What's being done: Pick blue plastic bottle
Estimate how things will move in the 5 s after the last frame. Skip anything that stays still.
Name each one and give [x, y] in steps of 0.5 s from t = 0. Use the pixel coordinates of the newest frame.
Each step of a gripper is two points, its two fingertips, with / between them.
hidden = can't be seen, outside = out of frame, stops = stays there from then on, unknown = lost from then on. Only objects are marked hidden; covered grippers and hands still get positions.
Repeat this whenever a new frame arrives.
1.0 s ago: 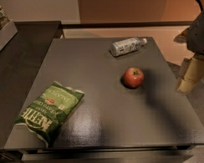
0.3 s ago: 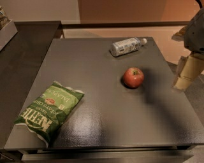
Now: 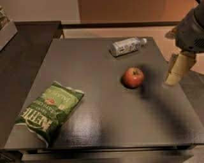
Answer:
robot gripper: [167, 86]/[166, 36] [156, 76]/[157, 31] [149, 67]/[149, 26] [144, 60]/[142, 22] [139, 56]/[134, 21] [133, 55]/[129, 23] [127, 56]/[122, 26] [125, 58]/[119, 31] [125, 59]/[116, 35] [124, 58]/[116, 38] [122, 55]/[117, 43]

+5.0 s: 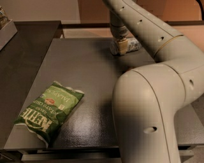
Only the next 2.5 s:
plastic bottle with blue and white label: [127, 46] [127, 44] [127, 39] [127, 31] [126, 23] [126, 18]
robot gripper: [122, 55]/[117, 43] [122, 52]/[117, 40] [122, 48]/[118, 35] [122, 40]/[118, 27] [122, 33]/[118, 19] [121, 28]/[118, 13]

